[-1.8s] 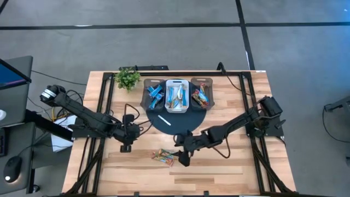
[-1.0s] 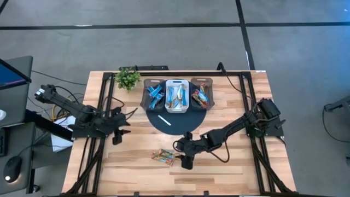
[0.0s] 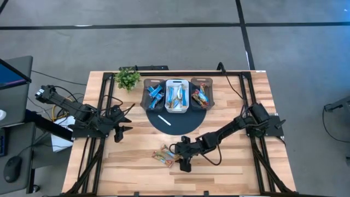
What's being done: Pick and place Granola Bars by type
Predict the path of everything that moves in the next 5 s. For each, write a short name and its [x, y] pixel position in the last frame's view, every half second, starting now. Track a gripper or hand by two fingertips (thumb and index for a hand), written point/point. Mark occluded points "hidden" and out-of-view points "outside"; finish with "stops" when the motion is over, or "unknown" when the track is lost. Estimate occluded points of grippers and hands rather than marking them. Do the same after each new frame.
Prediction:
granola bar with green and blue wrapper: [170, 153] [167, 152] [166, 140] [168, 117] [177, 91] [176, 98] [175, 101] stops
granola bar with red and blue wrapper: [162, 159] [162, 159] [162, 159] [162, 159] [162, 159] [162, 159] [162, 159] [163, 160] [163, 160] [179, 144] [183, 138]
robot's left gripper: [132, 122]/[133, 128] [132, 122]/[133, 127] [132, 121]/[133, 127] [132, 120]/[133, 126] [132, 119]/[133, 125] [132, 118]/[134, 124] [137, 126]/[137, 132] [153, 143]/[152, 149] [163, 156]/[161, 162] [178, 140]/[178, 146] [191, 133]/[191, 134]
robot's right gripper: [176, 162]/[176, 153] [174, 155]/[175, 151] [173, 148]/[174, 147] [173, 116]/[174, 115] [179, 98]/[180, 98] [176, 96]/[180, 94] [177, 115]/[179, 109] [194, 125]/[195, 120] [208, 125]/[209, 121] [219, 126]/[219, 121] [228, 132]/[228, 128]

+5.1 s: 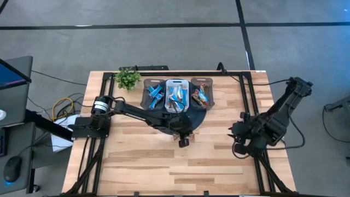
granola bar with red and blue wrapper: [184, 137] [184, 137] [184, 137] [184, 137] [184, 138] [184, 137] [187, 130] [202, 96] [198, 96] [196, 98] [195, 99]
robot's left gripper: [192, 133]/[192, 133] [188, 130]/[188, 132] [174, 127]/[174, 129] [156, 121]/[156, 123] [142, 112]/[143, 114] [139, 113]/[139, 115] [139, 113]/[139, 115] [138, 113]/[139, 115] [138, 113]/[139, 115] [139, 113]/[140, 115] [138, 104]/[139, 107]
robot's right gripper: [228, 134]/[229, 129] [210, 142]/[210, 138] [194, 138]/[193, 134] [185, 139]/[184, 134] [182, 142]/[182, 135] [181, 140]/[182, 137] [183, 133]/[183, 132] [203, 99]/[204, 98] [201, 94]/[202, 94] [195, 92]/[200, 89] [194, 100]/[197, 93]

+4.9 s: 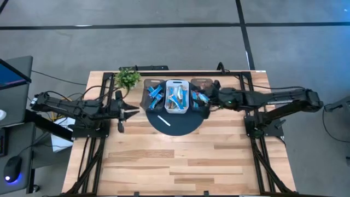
robot's left gripper: [140, 108]/[140, 110] [131, 103]/[131, 106] [132, 107]/[132, 110] [134, 110]/[134, 112] [132, 103]/[132, 106] [136, 110]/[136, 112] [135, 108]/[136, 110] [135, 107]/[136, 110] [136, 110]/[136, 113] stops
robot's right gripper: [192, 99]/[196, 91] [202, 107]/[203, 100] [213, 107]/[214, 100] [217, 110]/[217, 104] [219, 107]/[220, 101] [220, 113]/[220, 107] [219, 114]/[219, 108] [219, 120]/[218, 111] stops

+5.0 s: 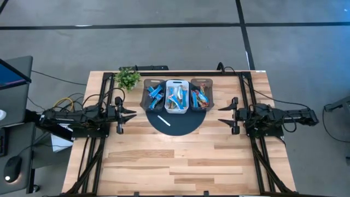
human hand: outside outside outside outside [1, 169]/[10, 166] [4, 164]/[15, 162] [5, 162]/[17, 159] stops

